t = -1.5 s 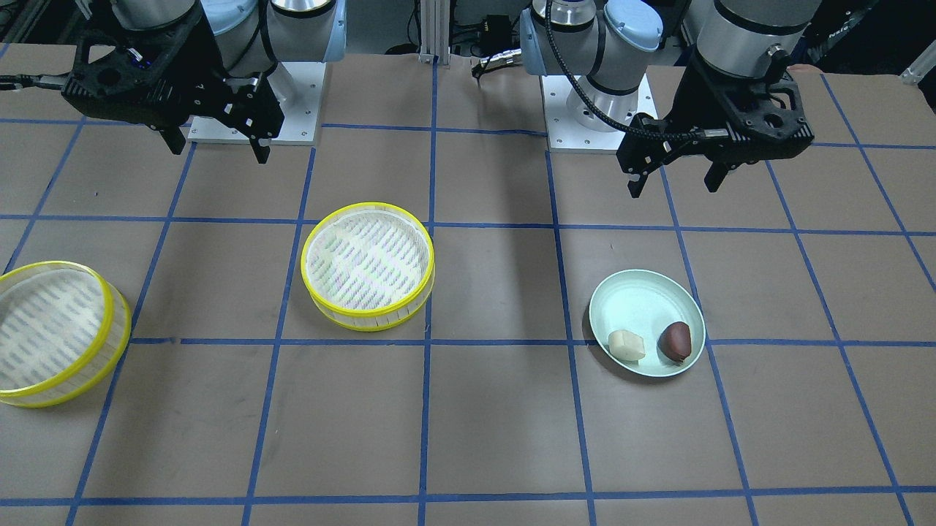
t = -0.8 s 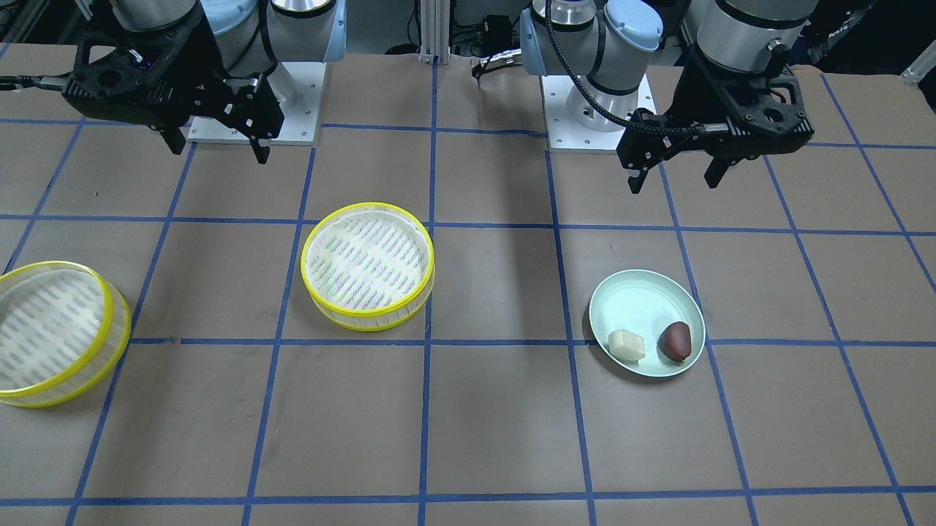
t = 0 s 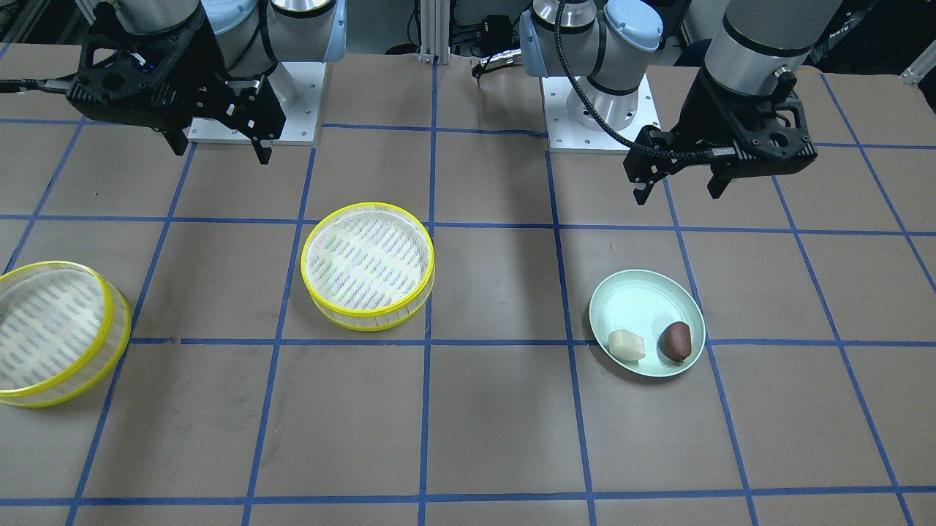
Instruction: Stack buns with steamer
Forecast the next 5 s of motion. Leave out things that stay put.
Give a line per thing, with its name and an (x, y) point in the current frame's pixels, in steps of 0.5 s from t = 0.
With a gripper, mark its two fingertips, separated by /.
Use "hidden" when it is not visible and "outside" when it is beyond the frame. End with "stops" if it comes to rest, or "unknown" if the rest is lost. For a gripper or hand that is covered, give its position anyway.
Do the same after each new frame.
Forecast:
yellow-rimmed steamer tray: (53, 333) (53, 333) (53, 333) (53, 333) (53, 333) (53, 329) (54, 321) (56, 309) (69, 285) (105, 267) (130, 261)
robot's left gripper: (709, 196)/(643, 200) (708, 213)/(643, 216) (706, 285)/(647, 284) (677, 338)/(623, 335) (659, 350)/(610, 346) (647, 340)/(602, 334) (632, 333)/(610, 330) (630, 333)/(630, 333) (642, 338)/(623, 336) (656, 349)/(613, 350) (647, 352)/(606, 355)
robot's right gripper: (269, 150)/(188, 145) (269, 151)/(188, 146) (235, 158)/(153, 157) (158, 203)/(85, 205) (65, 255)/outside (21, 297)/outside outside outside outside (48, 263)/(42, 264) (69, 254)/(63, 255)

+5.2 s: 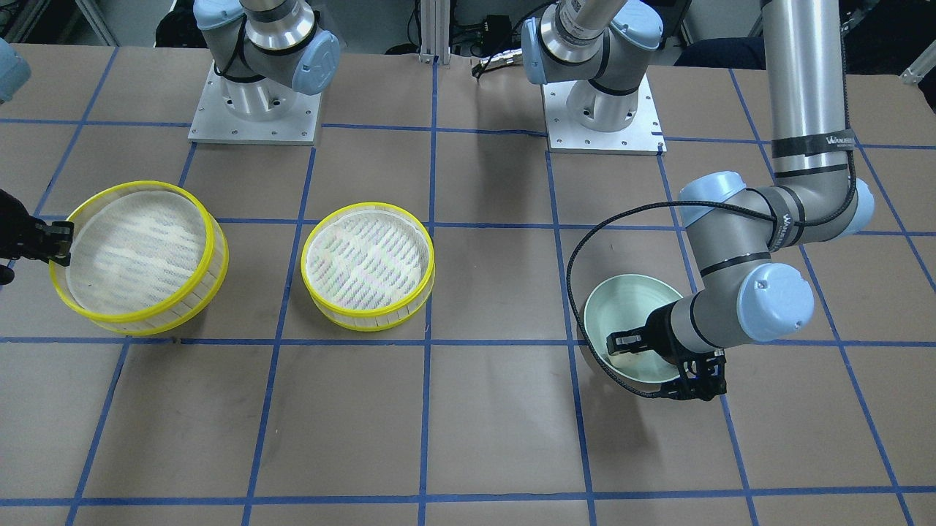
yellow-rimmed steamer tray: (139, 259) (139, 259) (140, 259) (145, 259) (150, 259) (211, 253) (288, 245) (347, 240) (355, 243) (363, 245) (363, 245)
white bun: (624, 355) (596, 336) (550, 312) (466, 279) (383, 245) hidden hidden hidden hidden hidden hidden
robot's left gripper: (636, 349)/(610, 351) (625, 339)/(619, 339) (534, 295)/(530, 295) (418, 249)/(415, 249) (380, 226)/(375, 226) (417, 231)/(376, 230) (504, 272)/(450, 279) (645, 305)/(587, 309) (706, 321)/(649, 320) (703, 333)/(648, 322) (703, 344)/(652, 328)
robot's right gripper: (70, 253)/(64, 254) (71, 253)/(65, 254) (72, 253)/(66, 254) (74, 253)/(68, 254) (80, 253)/(74, 254) (105, 239)/(99, 240) (194, 216)/(188, 215) (291, 210)/(286, 209) (303, 214)/(298, 214) stops

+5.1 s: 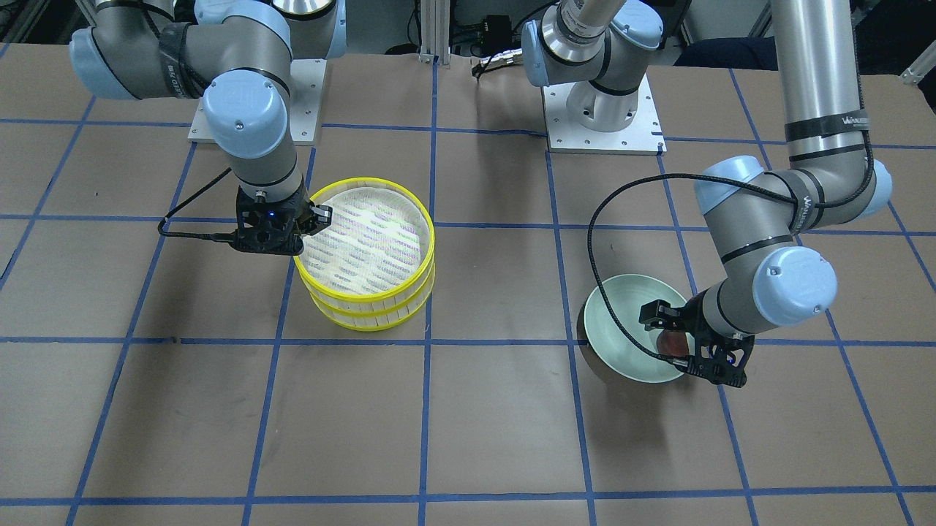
brown bun: (673, 345) (678, 345) (683, 346) (667, 338) (562, 293) (478, 256) (415, 229) (360, 214) (331, 229) stops
robot's left gripper: (703, 345)/(651, 329) (695, 346)/(647, 331) (676, 339)/(661, 334) (686, 336)/(679, 335) (582, 285)/(578, 285) (444, 219)/(440, 218) (383, 191)/(379, 190) (384, 192)/(373, 190) (418, 203)/(364, 192) (539, 231)/(474, 227) (683, 232)/(610, 234)
robot's right gripper: (305, 215)/(299, 215) (305, 213)/(292, 213) (316, 218)/(262, 216) (287, 155)/(207, 153) (280, 129)/(191, 130) (279, 146)/(191, 146) stops

